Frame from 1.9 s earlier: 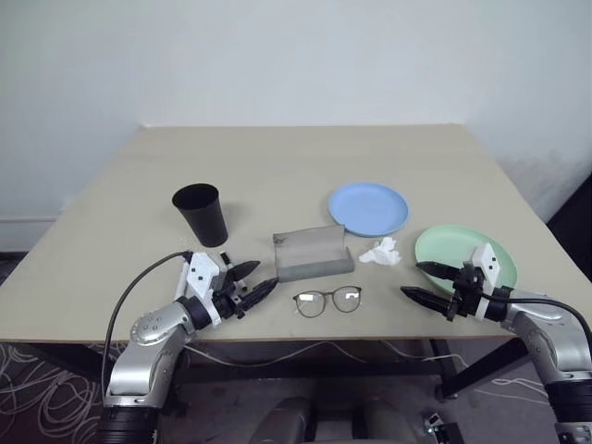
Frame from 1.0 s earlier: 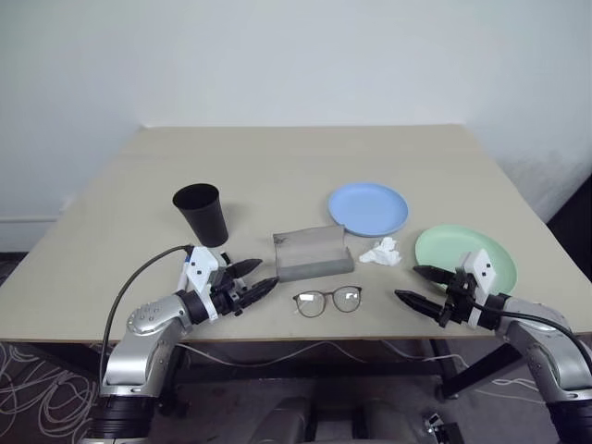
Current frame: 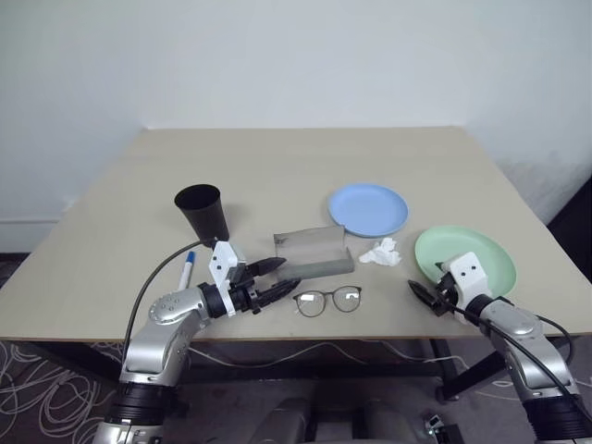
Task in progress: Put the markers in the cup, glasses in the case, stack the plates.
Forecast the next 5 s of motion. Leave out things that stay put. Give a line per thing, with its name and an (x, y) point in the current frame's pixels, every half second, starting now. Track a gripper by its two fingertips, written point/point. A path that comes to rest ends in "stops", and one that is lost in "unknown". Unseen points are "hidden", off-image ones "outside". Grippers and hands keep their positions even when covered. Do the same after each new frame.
green plate: (466, 261) (465, 255) (465, 248) (425, 219) (381, 194) (365, 207) stops
crumpled white tissue: (381, 253) (381, 253) (381, 253) (379, 253) (377, 253) (374, 253) (373, 253) (373, 253) (376, 248) (372, 198) (368, 218)
left gripper: (287, 260)/(302, 279) (288, 260)/(303, 279) (288, 260)/(304, 279) (289, 256)/(305, 275) (287, 253)/(303, 272) (284, 253)/(300, 271) (285, 250)/(302, 269) stops
right gripper: (436, 264)/(408, 280) (431, 261)/(413, 271) (426, 259)/(418, 262) (394, 234)/(388, 238) (358, 214)/(354, 218) (356, 204)/(347, 217) (375, 221)/(362, 244) (382, 235)/(364, 257) (376, 244)/(372, 250) (374, 195)/(370, 200) (383, 195)/(365, 210)

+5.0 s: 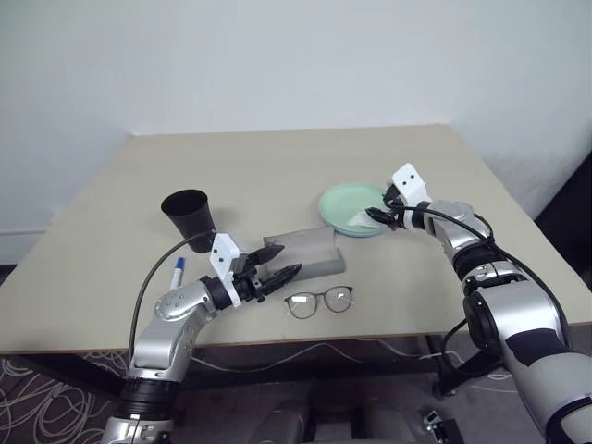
eyeglasses: (320, 301) (320, 301) (320, 301) (321, 301) (326, 300) (330, 299) (334, 274) (316, 244) (314, 243) (312, 255) (309, 259)
left gripper: (285, 246)/(302, 265) (292, 253)/(305, 275) (300, 261)/(307, 286) (313, 277)/(313, 297) (326, 293)/(323, 302) (331, 293)/(329, 298) (331, 269)/(329, 275) (316, 241)/(314, 245) (315, 240)/(313, 245) (312, 251)/(311, 256) (312, 241)/(313, 252)
right gripper: (383, 195)/(365, 210) (392, 218)/(374, 238) (401, 241)/(383, 266) (403, 247)/(383, 273) (405, 255)/(383, 280) (407, 256)/(385, 280) (405, 255)/(383, 279) (402, 252)/(381, 278) (401, 252)/(380, 277) (401, 252)/(379, 277) (396, 248)/(375, 274)

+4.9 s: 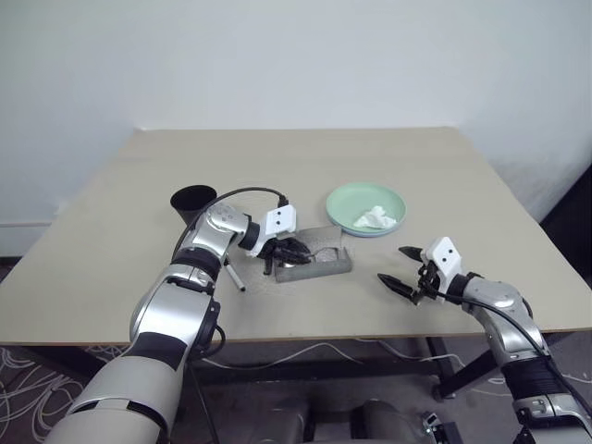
gray glasses case: (311, 254) (311, 254) (312, 258) (313, 262) (314, 265) (314, 265) (314, 265) (314, 265) (314, 265) (317, 265) (320, 265)
black-capped marker: (232, 273) (232, 273) (232, 273) (232, 273) (232, 273) (232, 273) hidden hidden (265, 210) (226, 172) hidden
left gripper: (311, 252)/(311, 262) (316, 196)/(322, 213) (312, 217)/(316, 229) (309, 238)/(310, 245) (288, 245)/(292, 245) (247, 240)/(261, 239) (219, 253)/(241, 254) (243, 223)/(258, 226) (266, 194)/(275, 197) (225, 150)/(234, 152) (191, 137)/(214, 139)
right gripper: (398, 248)/(377, 274) (387, 248)/(367, 276) (382, 245)/(363, 273) (377, 242)/(358, 271) (372, 238)/(353, 269) (366, 237)/(349, 269) stops

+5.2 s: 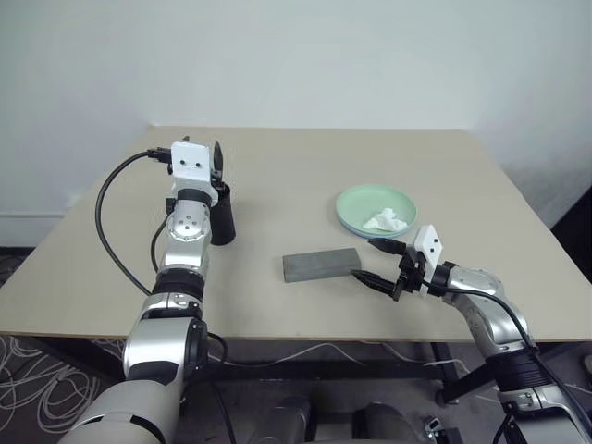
blue-capped marker: hidden hidden (180, 281) (180, 281) (180, 281) (215, 273) (228, 185) (195, 158) hidden hidden hidden
left gripper: (187, 136)/(217, 140) (225, 146)/(253, 151) (226, 212)/(249, 221) (170, 246)/(205, 250) (172, 265)/(197, 266) (219, 257)/(230, 260) (231, 169)/(241, 172) (192, 142)/(204, 144) (178, 140)/(204, 146) (179, 143)/(214, 153) (197, 178)/(227, 190)

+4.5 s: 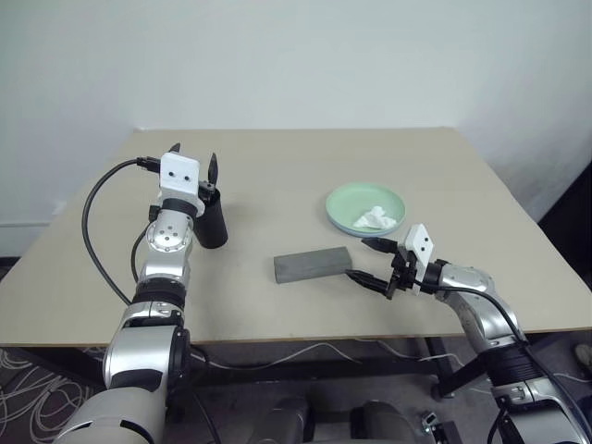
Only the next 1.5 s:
left gripper: (179, 143)/(214, 153) (197, 178)/(227, 190) (216, 212)/(239, 227) (231, 243)/(251, 260)
right gripper: (361, 241)/(345, 271) (369, 238)/(353, 268) (377, 236)/(362, 264) (388, 234)/(375, 263)

